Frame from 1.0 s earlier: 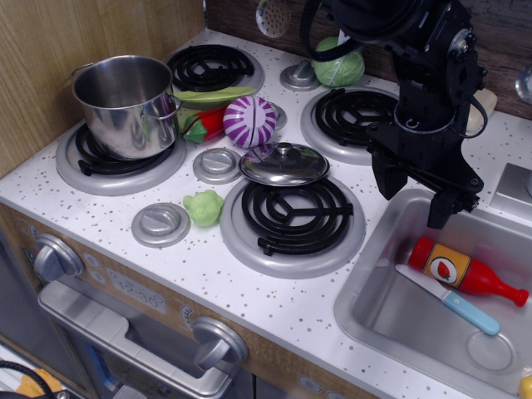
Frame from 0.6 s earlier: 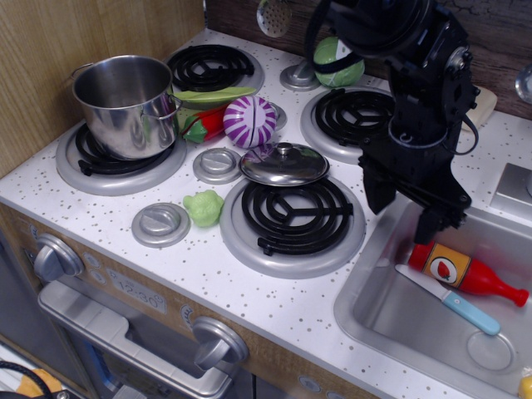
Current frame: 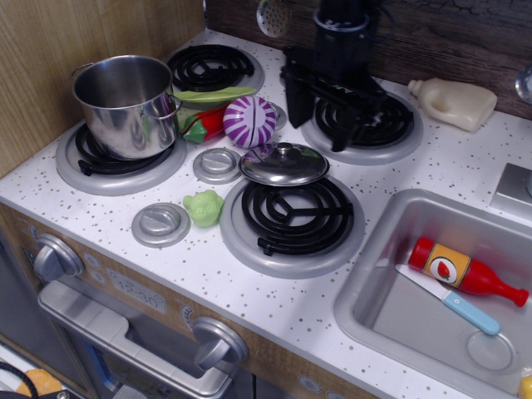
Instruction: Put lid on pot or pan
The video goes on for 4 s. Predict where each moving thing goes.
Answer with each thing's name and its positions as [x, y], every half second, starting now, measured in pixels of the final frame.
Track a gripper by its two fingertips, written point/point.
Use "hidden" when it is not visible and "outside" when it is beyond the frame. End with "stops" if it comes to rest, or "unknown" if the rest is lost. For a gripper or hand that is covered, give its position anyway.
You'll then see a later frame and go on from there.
steel pot lid: [284, 164] [284, 164] [284, 164] [284, 163] [280, 161] [284, 164] [261, 131] [185, 87] [128, 47]
black robot gripper: [297, 127]/[338, 151] [258, 136]/[300, 157] [254, 136]/[293, 156] [261, 146]/[294, 159] [275, 150]/[287, 154] [278, 150]/[291, 155] [256, 115]/[269, 121] [182, 71]/[195, 78] [125, 32]/[136, 39]

